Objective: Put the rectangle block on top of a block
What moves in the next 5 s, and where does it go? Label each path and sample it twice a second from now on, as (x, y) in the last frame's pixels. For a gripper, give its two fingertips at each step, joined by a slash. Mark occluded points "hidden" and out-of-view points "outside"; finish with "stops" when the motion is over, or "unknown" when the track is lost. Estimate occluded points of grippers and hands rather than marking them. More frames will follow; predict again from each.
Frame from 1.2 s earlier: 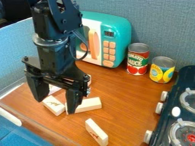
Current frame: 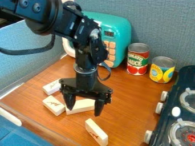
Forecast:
rectangular wooden block with red marking: (97, 132) (97, 132) (97, 132) (97, 132) (97, 132) (96, 125) (89, 110) (78, 95) (80, 85) (77, 86) (75, 95)
black robot gripper: (70, 110)/(97, 116) (77, 125)/(102, 122) (80, 133)/(100, 123) (80, 138)/(98, 126) (87, 140)/(101, 130) (89, 131)/(101, 125) (81, 114)/(95, 112) (71, 99)/(85, 100) (73, 88)/(85, 90) (71, 88)/(83, 91) (69, 97)/(81, 100)

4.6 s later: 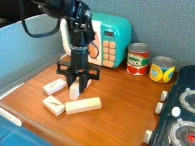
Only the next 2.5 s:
rectangular wooden block with red marking: (76, 87) (75, 97) (75, 102) stops
black robot gripper: (70, 90)/(81, 93) (69, 99)/(81, 101) (69, 104)/(81, 106) (70, 103)/(81, 105) (67, 104)/(85, 106) (70, 92)/(95, 96)

